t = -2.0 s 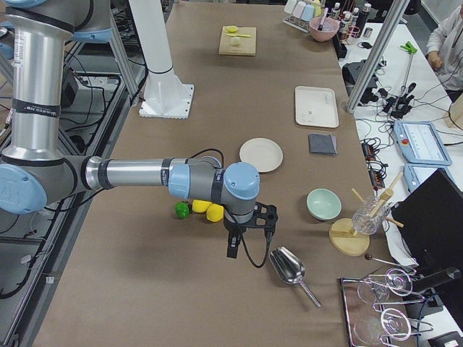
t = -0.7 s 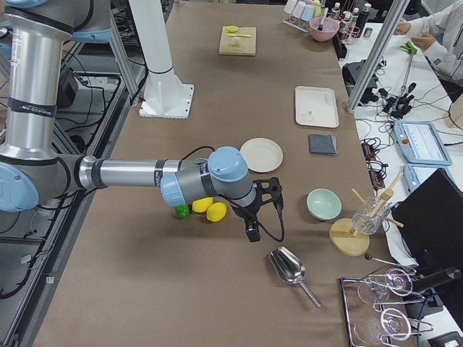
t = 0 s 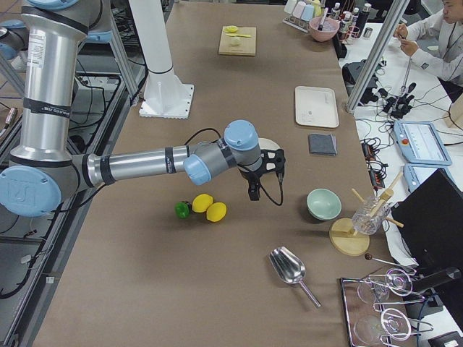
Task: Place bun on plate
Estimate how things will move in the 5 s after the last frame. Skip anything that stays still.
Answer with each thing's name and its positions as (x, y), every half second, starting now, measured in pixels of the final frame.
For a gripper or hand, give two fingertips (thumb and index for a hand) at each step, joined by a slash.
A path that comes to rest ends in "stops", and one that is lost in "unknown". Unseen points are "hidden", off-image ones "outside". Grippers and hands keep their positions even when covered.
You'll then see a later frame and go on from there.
round cream plate: (261, 155) (261, 155) (261, 155) (262, 149) (263, 138) (264, 127) (259, 110) (250, 95) hidden hidden hidden
robot's left gripper: outside (268, 4)/(260, 7) (268, 5)/(260, 8) (268, 5)/(261, 9) (268, 5)/(261, 9) (268, 5)/(261, 9) (268, 6)/(260, 9) (268, 6)/(260, 9) (268, 6)/(261, 9) (267, 6)/(261, 9) (263, 14)/(260, 18)
robot's right gripper: (258, 174)/(258, 197) (261, 166)/(259, 185) (260, 159)/(258, 176) (256, 165)/(254, 179) (255, 169)/(255, 171) (258, 146)/(258, 147) (254, 120)/(254, 121) (245, 106)/(245, 107) (247, 102)/(245, 107) (258, 100)/(255, 115) (274, 120)/(273, 138)

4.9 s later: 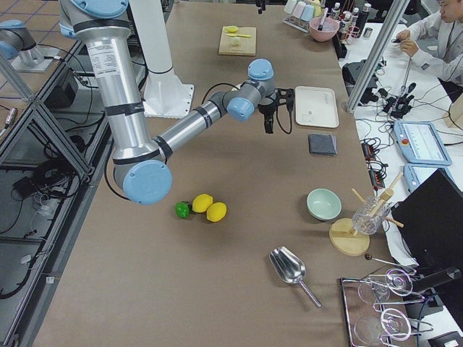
small pale bun: (235, 41) (235, 41) (235, 41) (235, 41) (235, 41) (236, 48) (240, 67) (243, 86) (245, 95) (246, 98) (248, 101)
robot's left gripper: (264, 12)/(261, 15) (254, 24)/(251, 30) (241, 33)/(238, 39) (236, 39)/(235, 45) (237, 43)/(236, 45) (241, 49)/(241, 49) (247, 71)/(247, 71) (245, 94)/(245, 94) (246, 96)/(245, 97) (247, 92)/(246, 94) (249, 80)/(249, 83)
robot's right gripper: (271, 116)/(271, 133) (271, 149)/(274, 170) (262, 170)/(266, 193) (262, 172)/(265, 195) (261, 173)/(264, 196) (260, 175)/(263, 198) (259, 177)/(261, 200) stops

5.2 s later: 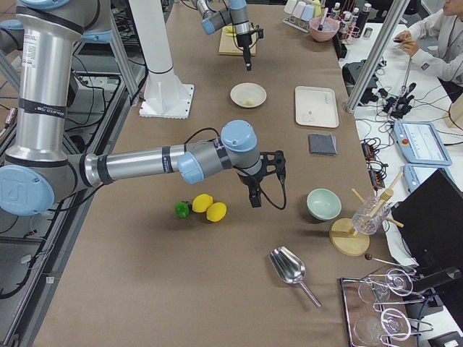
hand on the right: (407, 40)/(399, 43) (407, 40)/(400, 42) (408, 39)/(401, 42) (409, 39)/(402, 42) (411, 38)/(403, 42) (413, 37)/(404, 42) (416, 37)/(405, 41) (417, 37)/(405, 41) (415, 38)/(404, 43) (413, 38)/(403, 42) (410, 39)/(402, 41)
robot's left gripper: (250, 69)/(250, 73) (268, 31)/(266, 38) outside/(272, 5) outside outside outside outside outside stops
robot's right gripper: (257, 180)/(259, 203) (248, 196)/(249, 220) (240, 211)/(242, 236) (232, 213)/(233, 239) (220, 224)/(219, 250) stops

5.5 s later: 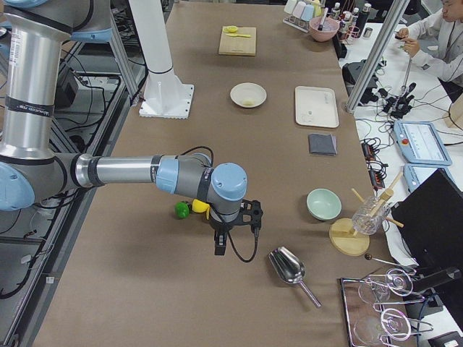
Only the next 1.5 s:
hand on the left: (402, 32)/(397, 35) (399, 34)/(395, 38) (397, 37)/(392, 40) (395, 39)/(390, 42)
hand on the right: (408, 39)/(402, 40) (405, 42)/(398, 45) (402, 45)/(395, 49) (399, 48)/(391, 54)

